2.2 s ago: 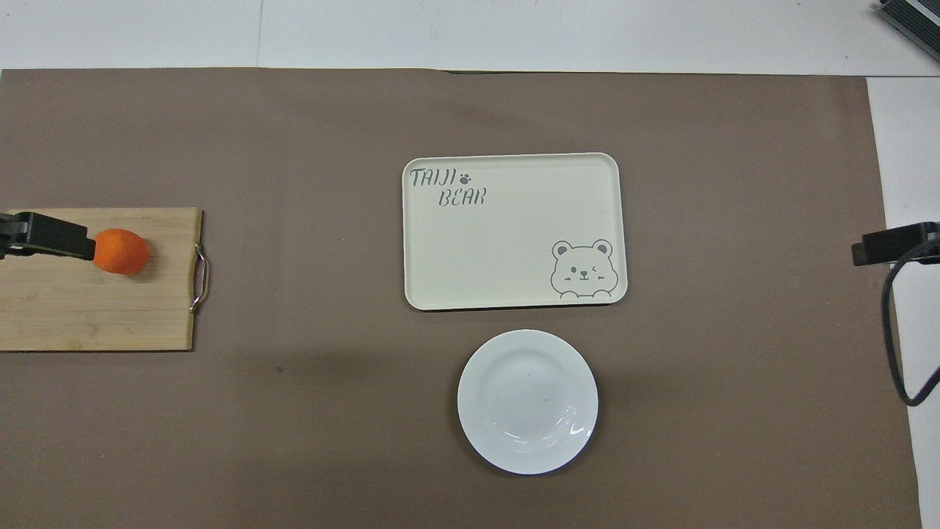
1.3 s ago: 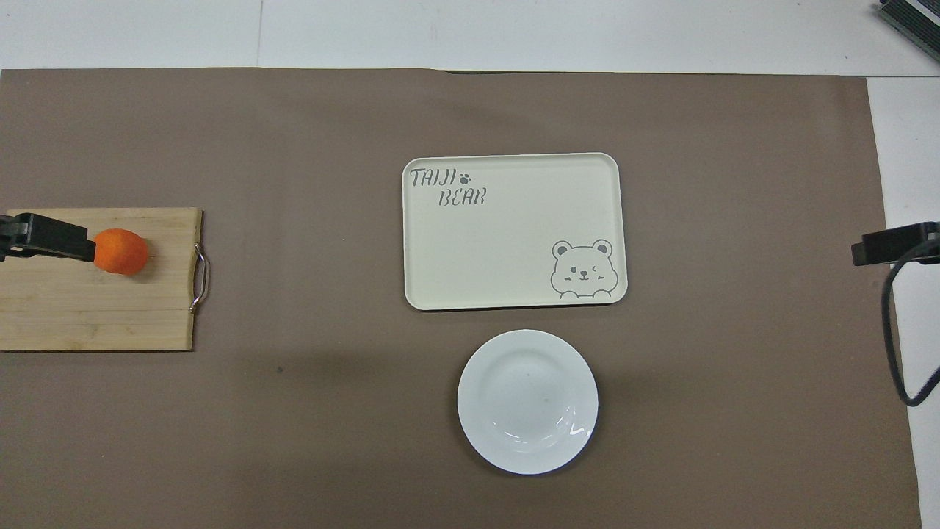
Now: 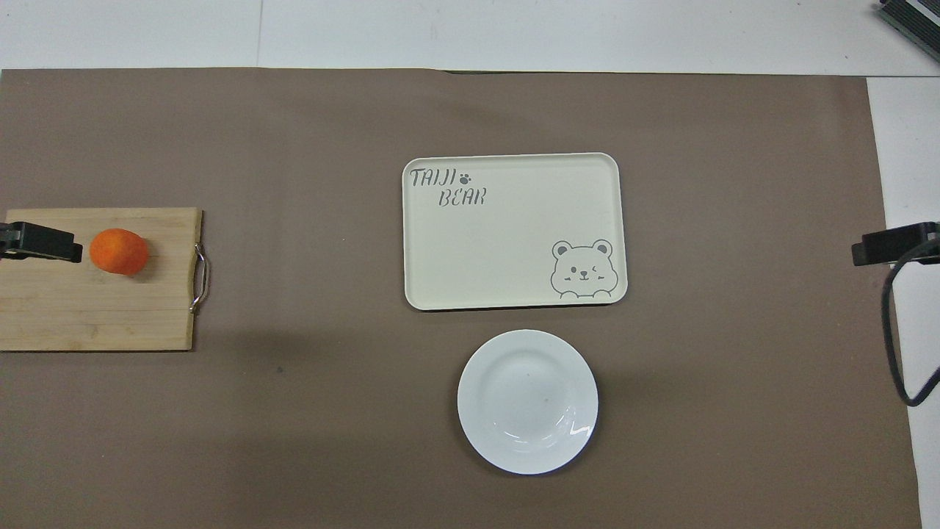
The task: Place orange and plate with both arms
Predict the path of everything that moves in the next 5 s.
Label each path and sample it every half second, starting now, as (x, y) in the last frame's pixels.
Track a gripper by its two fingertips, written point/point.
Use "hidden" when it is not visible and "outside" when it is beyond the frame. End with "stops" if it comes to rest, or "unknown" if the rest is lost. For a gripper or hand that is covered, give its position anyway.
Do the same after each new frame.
orange: (119, 251) (119, 251) (119, 251) (119, 251) (119, 251) (124, 243) (103, 227) (74, 220) (95, 218) (193, 234) (267, 259)
robot's left gripper: (71, 252)/outside (81, 245)/(11, 245) (109, 240)/(47, 241) (122, 245)/(65, 247) (144, 254)/(91, 256) (148, 247)/(106, 248) (131, 229)/(84, 230) (103, 222)/(48, 227) (110, 221)/(52, 226) (229, 235)/(171, 240) (359, 284)/(304, 288)

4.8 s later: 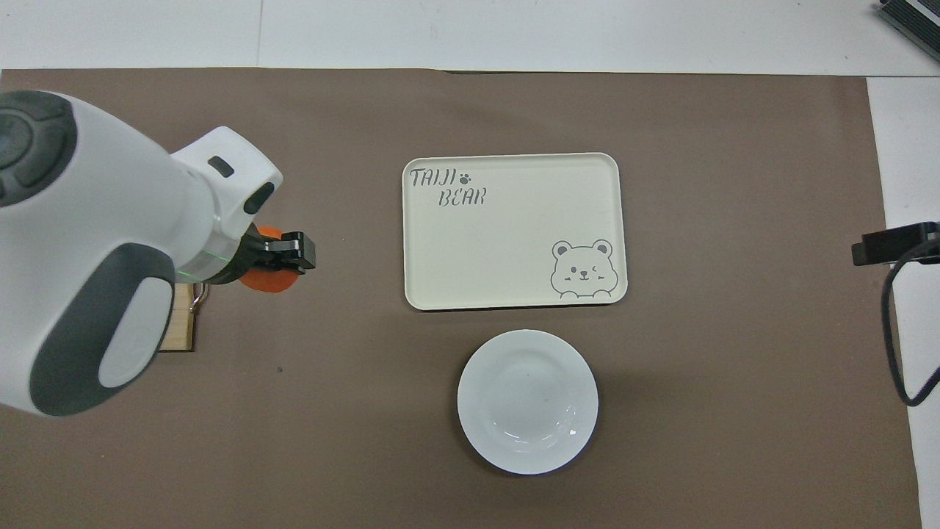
orange: (267, 259) hidden hidden (517, 386) hidden (519, 385) stops
robot's left gripper: (300, 264)/(242, 268) (424, 312)/(372, 316) (518, 352)/(472, 354) (544, 390)/(500, 390) (541, 370)/(485, 372) (463, 292)/(407, 303) (333, 239)/(273, 247) (186, 230)/(119, 231) (129, 232)/(53, 231) (96, 256)/(15, 257) (90, 256)/(8, 257)
robot's right gripper: outside/(861, 254) outside/(861, 254) outside/(861, 254) outside/(861, 254) outside/(861, 254) outside/(861, 254) outside/(861, 254) outside/(861, 254) outside/(856, 255) (913, 251)/(832, 263) (767, 285)/(713, 288)

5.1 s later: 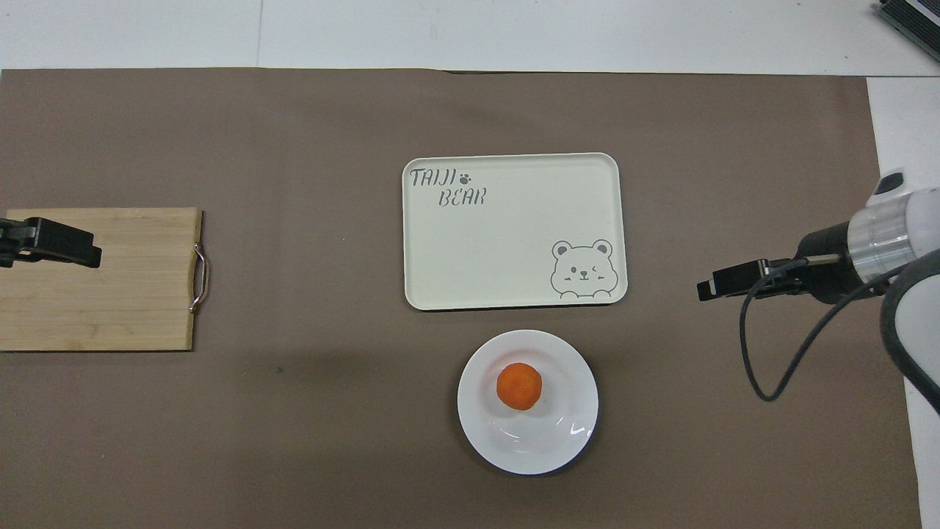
orange: (519, 385) (519, 385) (519, 385) (519, 385) (519, 385) (519, 385) (519, 385) (513, 384) (507, 377) (501, 344) (496, 277)
white round plate: (527, 401) (527, 401) (527, 401) (527, 401) (527, 401) (527, 401) (527, 401) (524, 400) (520, 388) (514, 354) (508, 291)
robot's right gripper: (750, 291)/(700, 292) (675, 346)/(640, 344) (645, 384)/(621, 387) (630, 395)/(609, 398) (609, 406)/(588, 407) (597, 414)/(576, 414) (581, 415)/(562, 414) (568, 414)/(567, 414) (564, 396)/(563, 396) (559, 372)/(558, 371) (550, 306)/(549, 305)

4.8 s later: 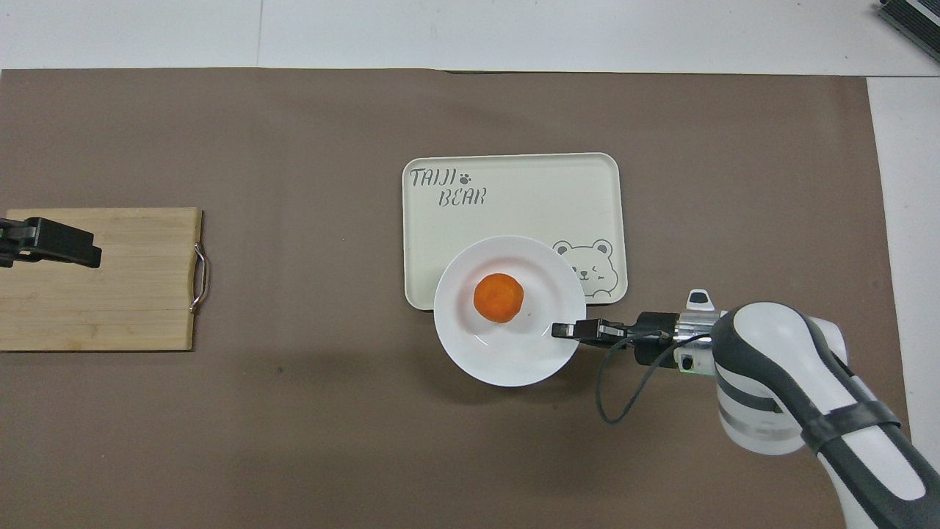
orange: (498, 297) (493, 235) (495, 210) (499, 216) stops
white round plate: (510, 310) (505, 251) (507, 226) (511, 231) stops
robot's right gripper: (555, 333)/(554, 333) (542, 255)/(541, 254) (553, 247)/(551, 246) (551, 254)/(550, 253) (561, 258)/(546, 246) (586, 248)/(559, 232) (643, 236)/(601, 226) (743, 265)/(693, 262) (830, 275)/(769, 277) (912, 264)/(835, 262) (914, 265)/(833, 265)

